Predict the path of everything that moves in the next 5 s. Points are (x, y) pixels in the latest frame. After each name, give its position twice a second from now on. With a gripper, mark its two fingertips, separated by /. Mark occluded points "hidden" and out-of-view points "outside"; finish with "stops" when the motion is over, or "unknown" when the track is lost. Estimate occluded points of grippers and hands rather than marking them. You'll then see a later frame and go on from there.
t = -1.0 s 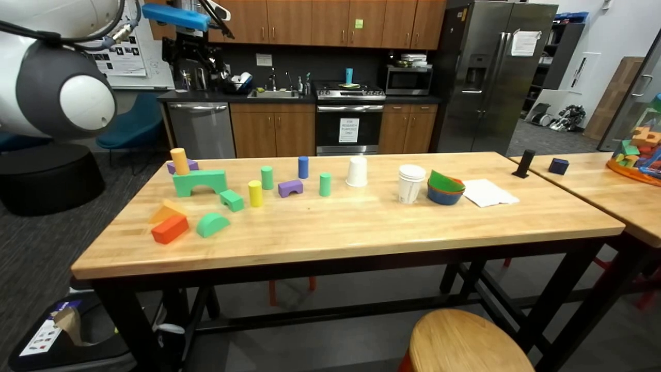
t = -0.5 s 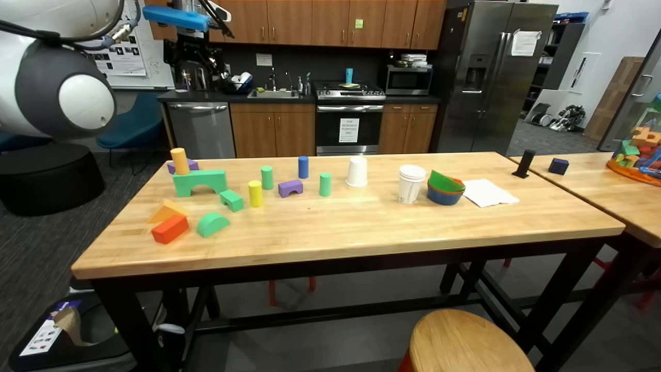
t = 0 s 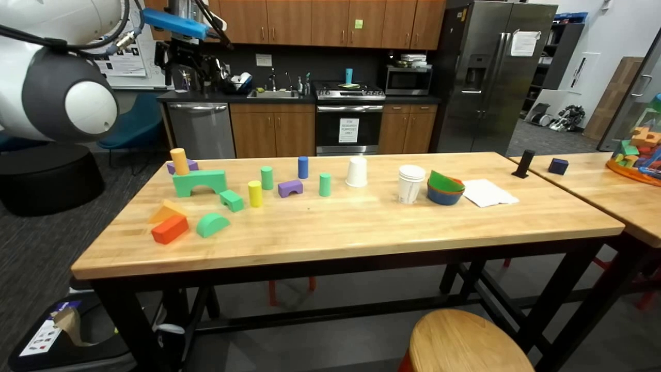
gripper: (202, 95)/(171, 87) (152, 86)/(118, 66) (129, 68)/(94, 38) (128, 68)/(93, 38) (128, 69)/(94, 39) (80, 42)/(49, 1) (46, 10)/outside (59, 27)/outside (90, 59)/(55, 22) (121, 79)/(81, 53) (133, 84)/(92, 62)

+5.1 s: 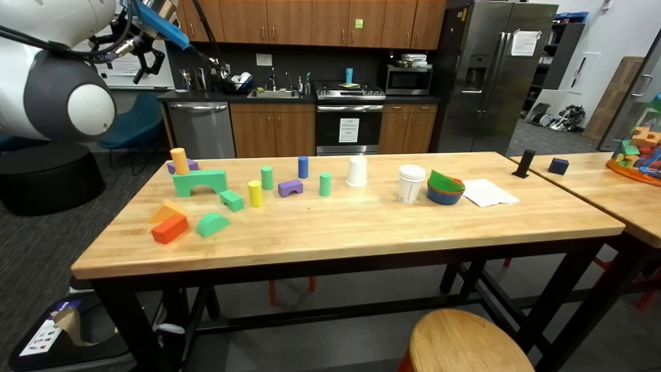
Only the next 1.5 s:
gripper: (133, 84)/(92, 62) (161, 93)/(122, 81) (187, 94)/(151, 95) (192, 92)/(156, 95)

